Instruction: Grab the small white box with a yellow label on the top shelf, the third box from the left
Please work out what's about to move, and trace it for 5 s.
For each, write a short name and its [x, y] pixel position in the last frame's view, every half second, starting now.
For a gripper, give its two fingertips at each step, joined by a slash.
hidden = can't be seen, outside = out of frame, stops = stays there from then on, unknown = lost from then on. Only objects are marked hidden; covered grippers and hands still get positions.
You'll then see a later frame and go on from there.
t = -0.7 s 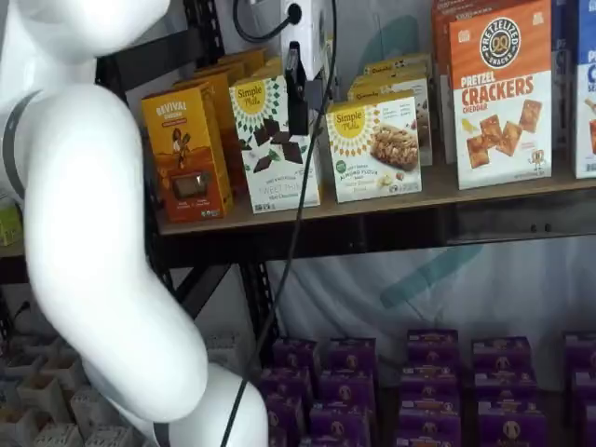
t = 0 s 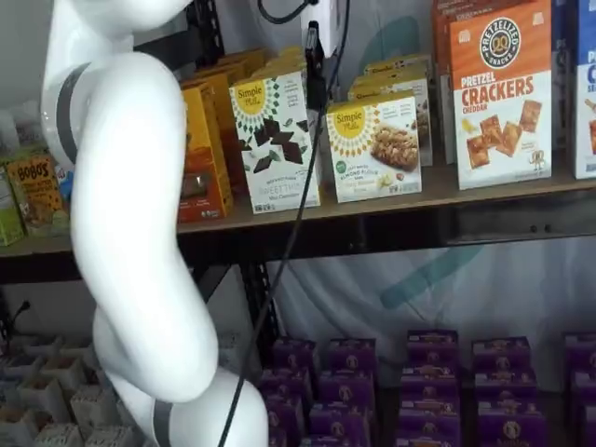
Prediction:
gripper: [316, 107]/[328, 83] [335, 117]/[344, 93] [340, 126]/[349, 103] [341, 138]/[350, 115] [344, 146]/[353, 124] [343, 144]/[350, 126] [342, 143]/[349, 127] stops

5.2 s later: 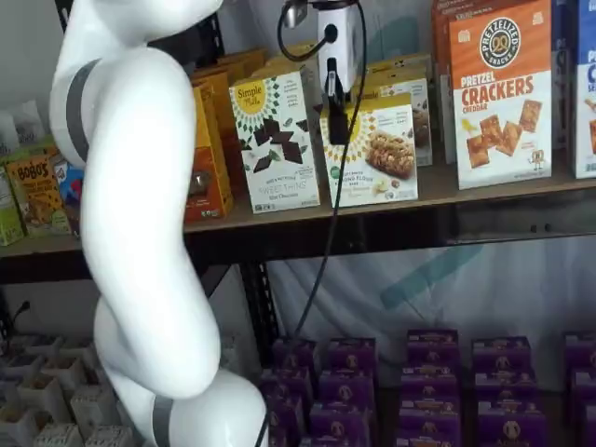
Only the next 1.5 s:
gripper: [340, 139]/[344, 130] [337, 138]/[341, 129] [335, 135]/[339, 126] [329, 134]/[334, 126]

